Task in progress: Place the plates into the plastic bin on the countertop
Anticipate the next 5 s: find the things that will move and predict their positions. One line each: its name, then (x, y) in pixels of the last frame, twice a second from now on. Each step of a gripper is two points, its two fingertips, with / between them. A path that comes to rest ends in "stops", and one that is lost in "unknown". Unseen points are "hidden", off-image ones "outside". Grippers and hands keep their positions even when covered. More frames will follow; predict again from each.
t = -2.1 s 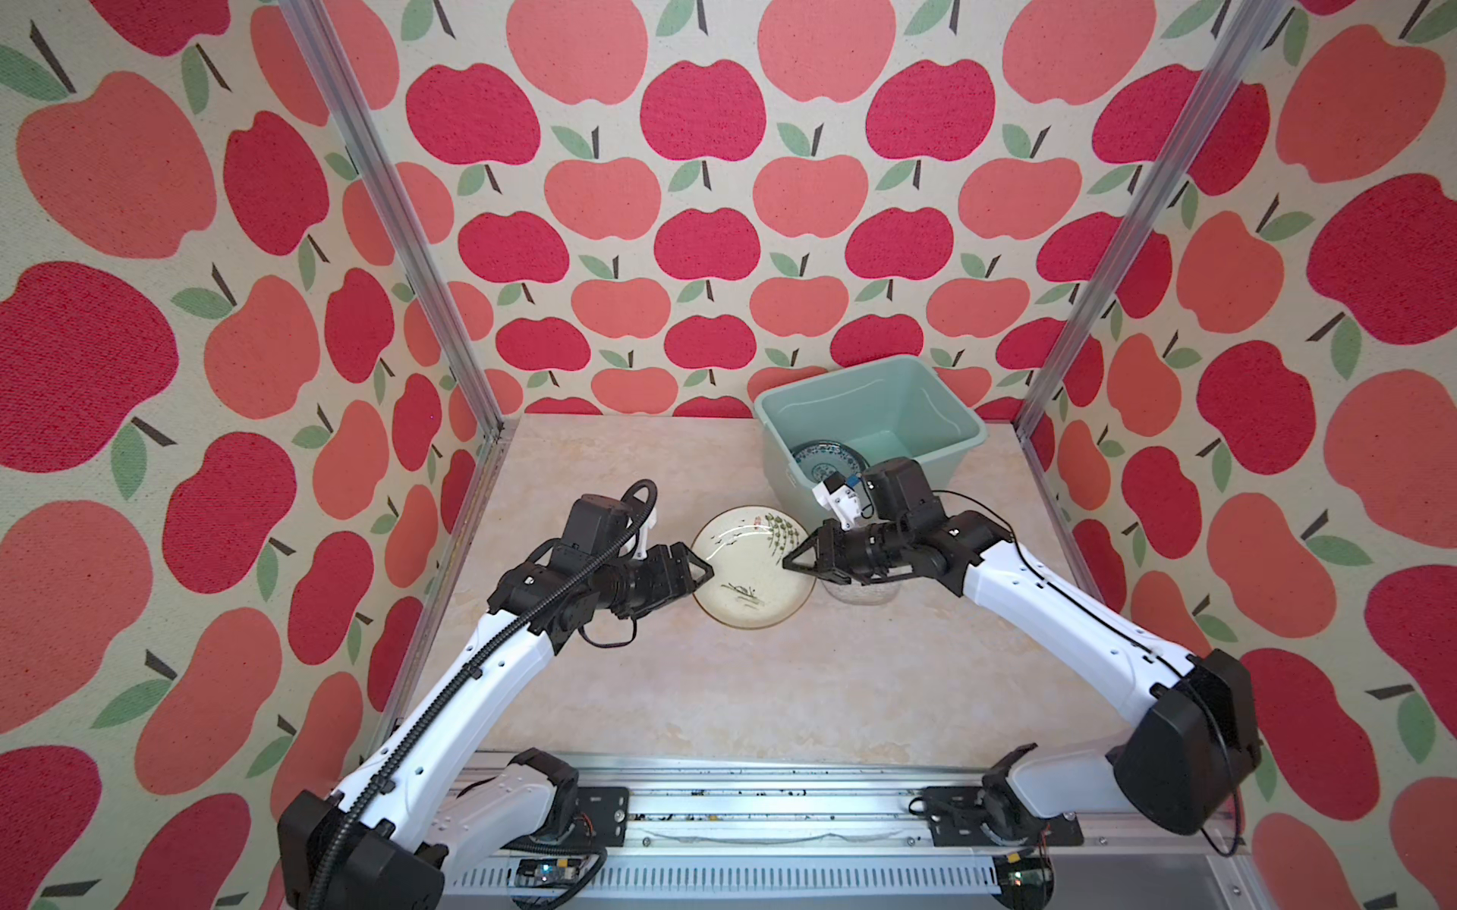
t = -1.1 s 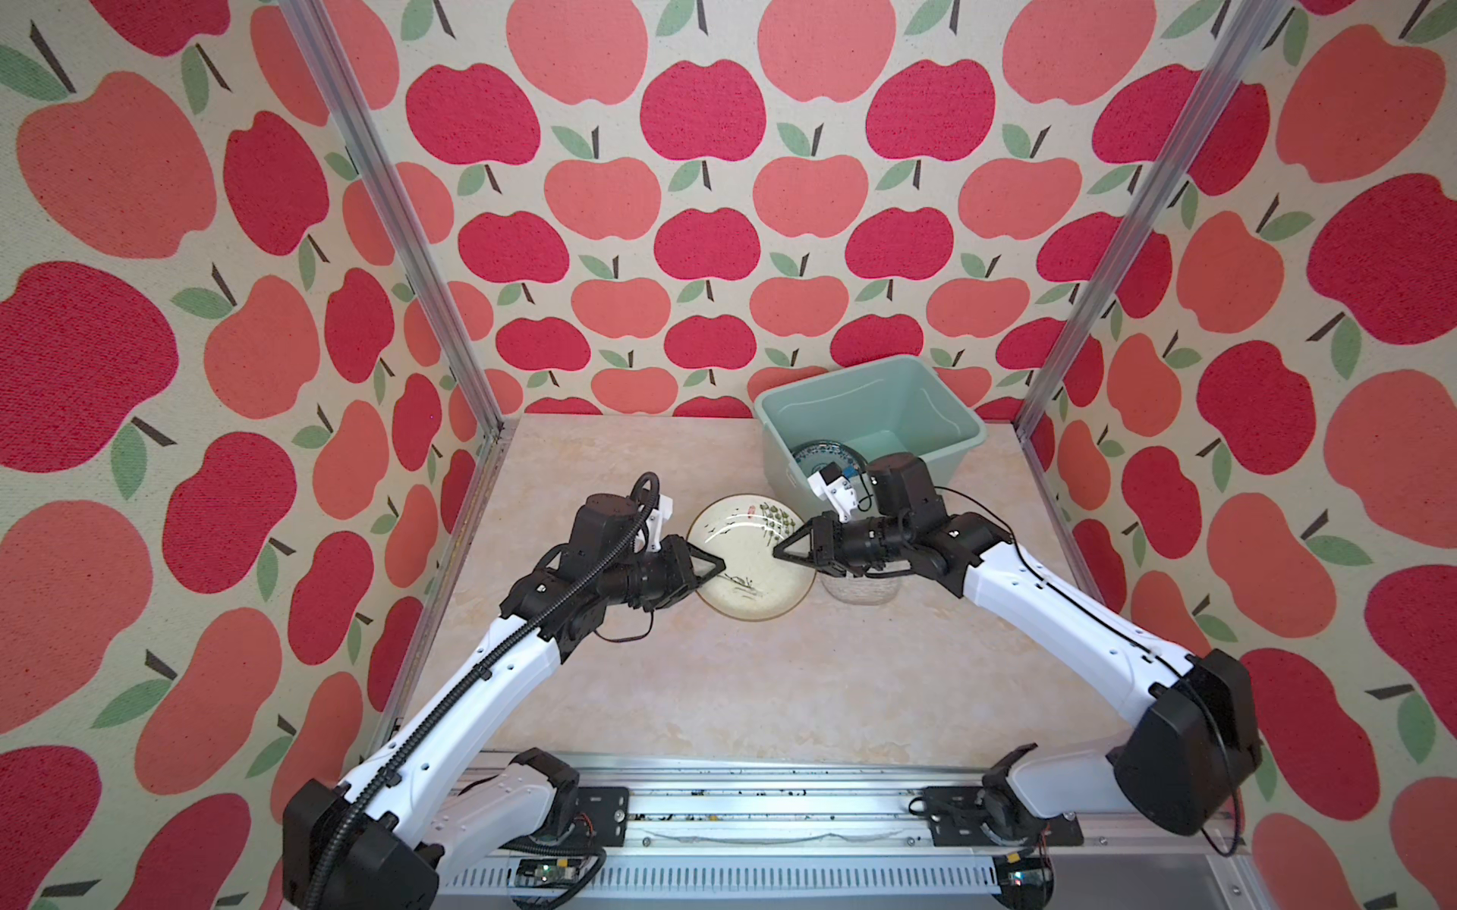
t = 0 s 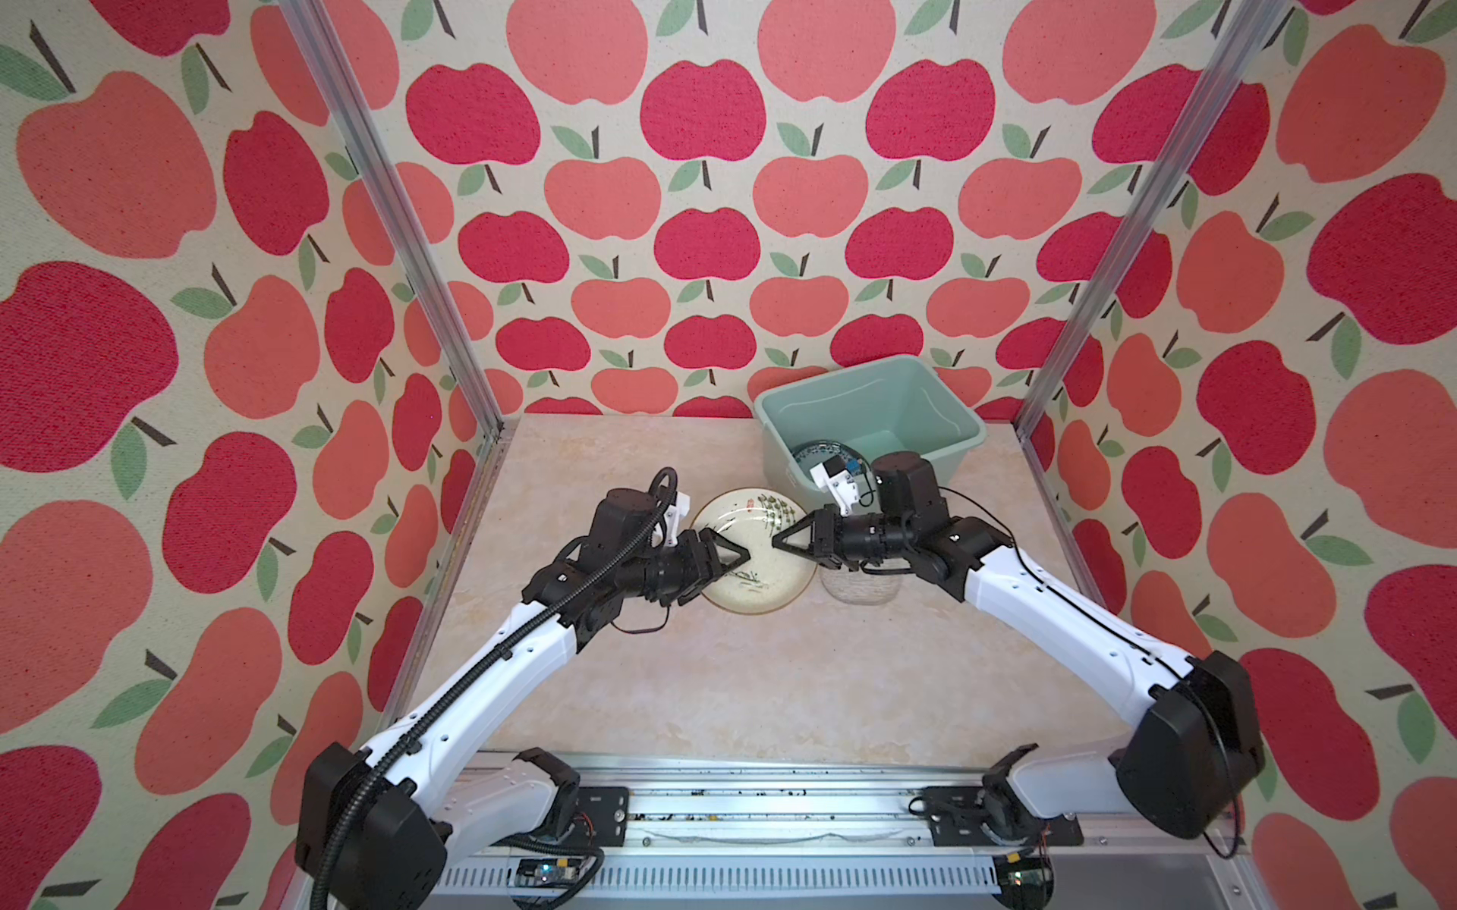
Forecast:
cream plate with leaf pattern: (754, 551) (816, 464) (858, 410) (846, 421) (826, 448) (827, 453) stops
left gripper: (749, 551)/(740, 562) (738, 507)/(729, 529) (742, 471)/(738, 498) (744, 471)/(742, 496) (745, 476)/(745, 501) (747, 477)/(747, 503) (749, 473)/(747, 498) (751, 473)/(749, 498) (753, 475)/(751, 500) (775, 514)/(769, 539) (799, 563)/(790, 588)
right gripper: (772, 537)/(776, 546) (837, 456)/(843, 465) (878, 410)/(885, 419) (864, 416)/(870, 423) (840, 446)/(847, 453) (840, 450)/(847, 457) (842, 450)/(849, 457) (849, 445)/(853, 457) (860, 424)/(866, 439) (886, 424)/(902, 445) (907, 506)/(927, 528)

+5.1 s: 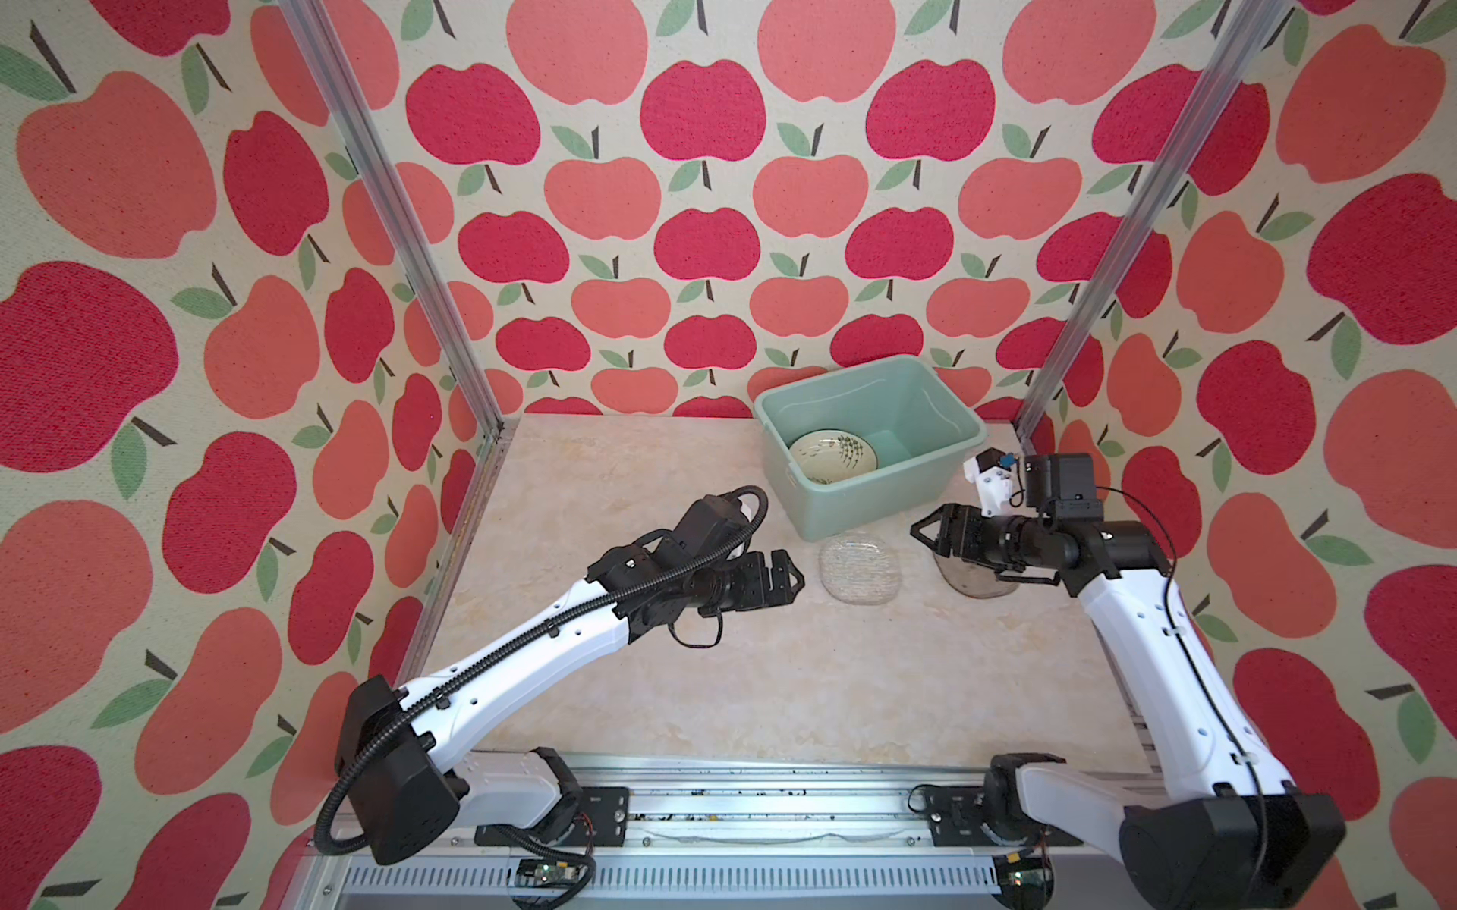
clear glass plate: (861, 569) (861, 569) (861, 569) (860, 568) (858, 564) (844, 571) (820, 586) (808, 594) (808, 595) (811, 566) (827, 489)
left gripper: (804, 573)/(795, 598) (800, 568)/(793, 593) (798, 563)/(793, 588) (806, 557)/(799, 578) (804, 556)/(797, 577) (780, 557)/(772, 583) (754, 569)/(742, 596) (755, 568)/(744, 595) (748, 560)/(739, 588) (745, 550)/(735, 576) (752, 540)/(741, 565)
right gripper: (911, 526)/(931, 548) (906, 549)/(925, 569) (900, 569)/(917, 586) (890, 570)/(901, 582) (888, 574)/(895, 581) (878, 574)/(885, 582) (856, 587)/(863, 594) (843, 590)/(849, 599) (844, 591)/(849, 600) (848, 564)/(855, 573) (865, 496)/(872, 503)

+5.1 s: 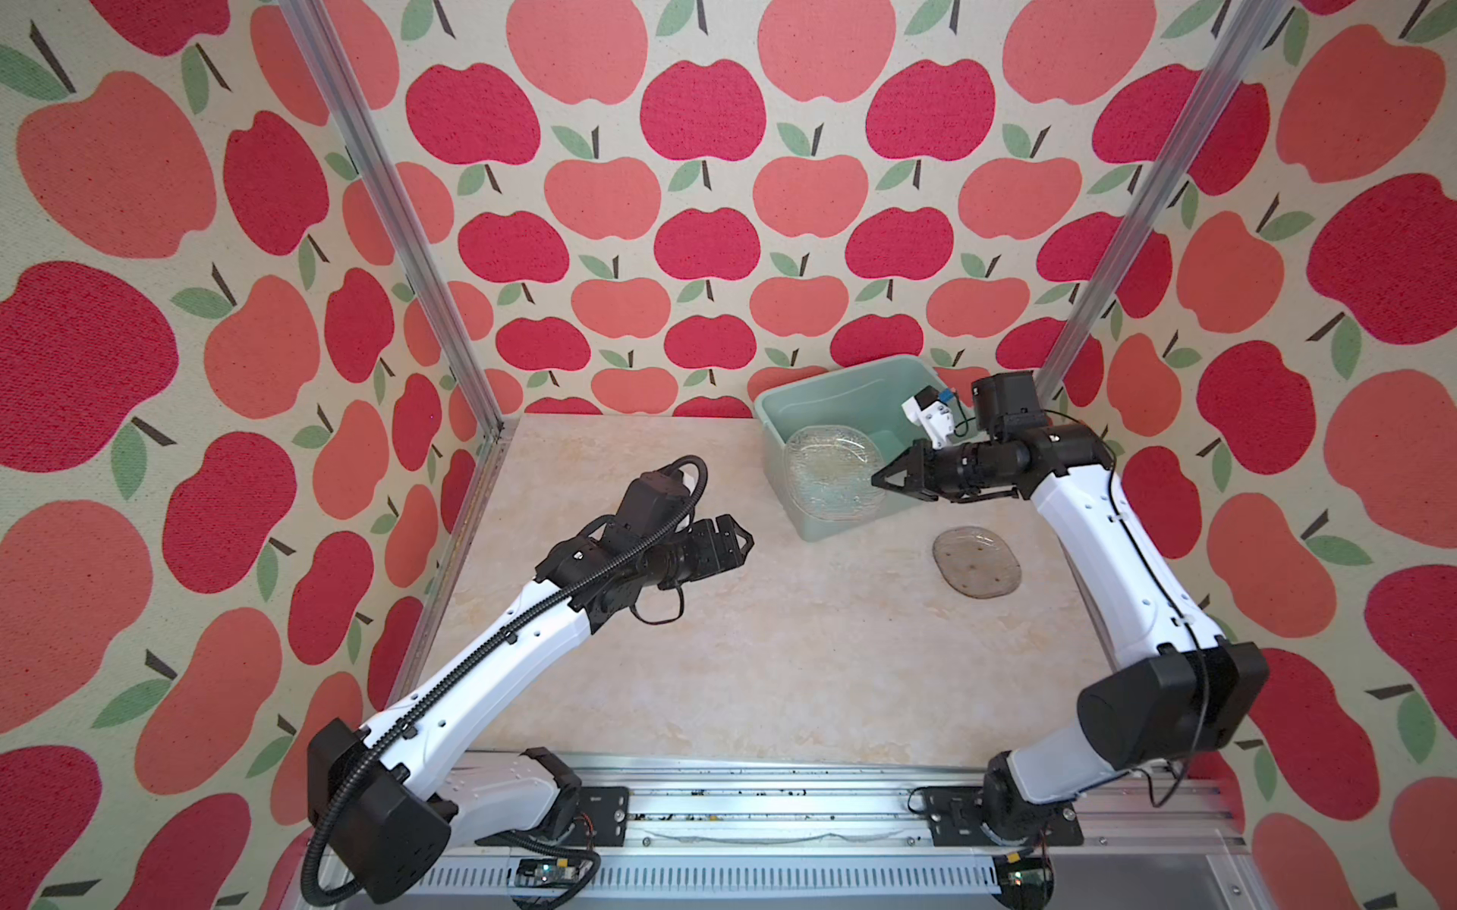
clear glass plate: (831, 469) (841, 419) (841, 429) (837, 447) stops
left gripper: (754, 537)/(742, 562) (751, 516)/(743, 539) (758, 514)/(754, 536) (761, 514)/(760, 534) (757, 510)/(759, 530) (765, 516)/(764, 539) (788, 533)/(778, 560) (814, 553)/(800, 585) (842, 576)/(828, 612) (857, 585)/(843, 623) (855, 574)/(841, 611)
right gripper: (870, 478)/(877, 485) (874, 420)/(879, 427) (872, 425)/(876, 432) (868, 439)/(872, 446) (863, 443)/(869, 452) (882, 448)/(892, 462) (935, 469)/(954, 489) (966, 506)/(987, 531) (983, 552)/(1000, 582) (990, 584)/(1004, 612) (983, 591)/(993, 609)

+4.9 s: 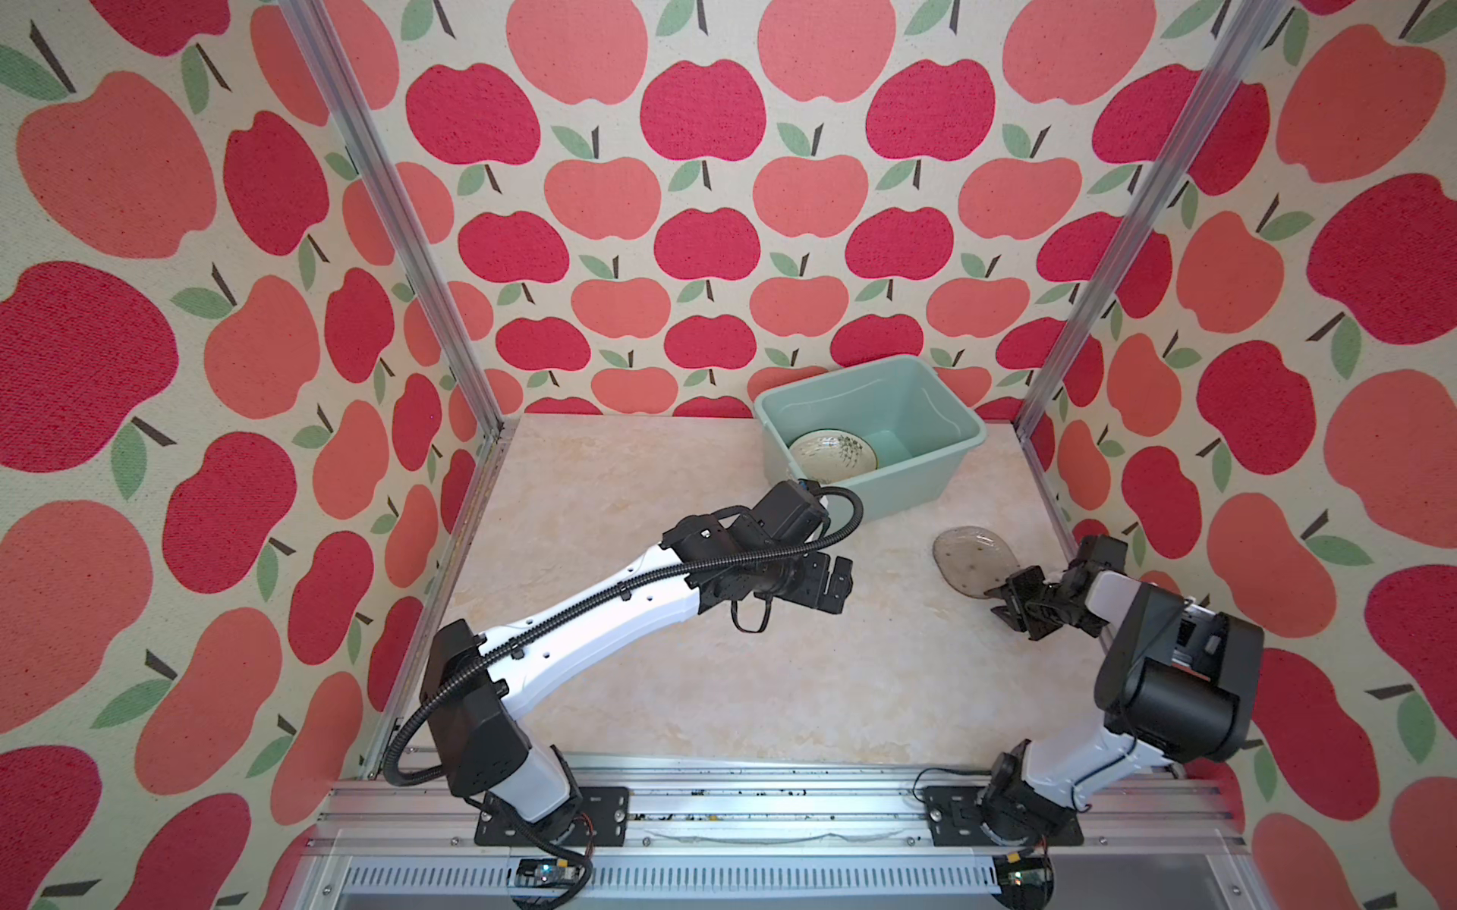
smoky brown glass plate: (977, 562) (974, 561) (949, 531) (911, 482) (873, 433) (851, 424) (842, 438) (833, 452) stops
left gripper: (854, 576)/(840, 612) (856, 571)/(842, 607) (821, 556)/(810, 591) (764, 536)/(757, 566) (706, 516)/(704, 542) (697, 505)/(699, 528) (698, 503)/(699, 526) (699, 501)/(699, 524) (660, 518)/(662, 541) (611, 540)/(617, 564) (562, 562)/(571, 587)
right gripper: (986, 591)/(995, 612) (987, 591)/(994, 602) (971, 556)/(978, 565) (938, 497)/(945, 505) (905, 438)/(912, 445) (883, 426)/(889, 433) (873, 436)/(879, 443) (863, 446)/(869, 453) (882, 470)/(892, 487) (909, 498)/(923, 528) (936, 526)/(954, 569)

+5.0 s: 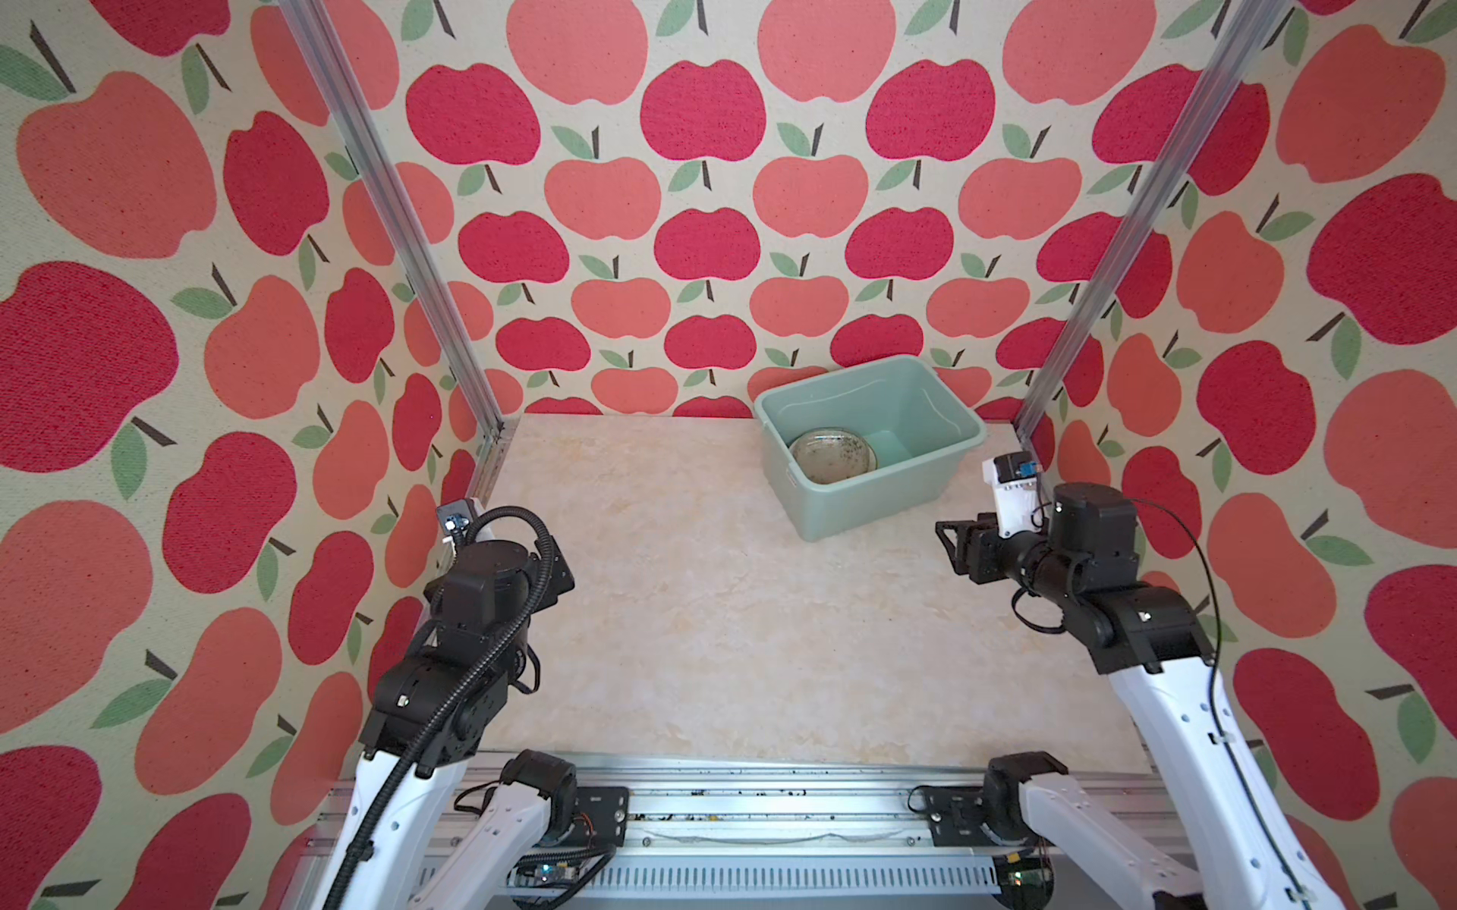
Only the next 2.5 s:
left gripper: (562, 562)/(571, 587) (542, 573)/(551, 591) (560, 555)/(574, 582) (585, 549)/(596, 581) stops
right gripper: (936, 526)/(954, 569) (963, 573)/(963, 610) (952, 555)/(947, 589) (942, 542)/(938, 580) (931, 539)/(929, 578) (927, 539)/(924, 578)

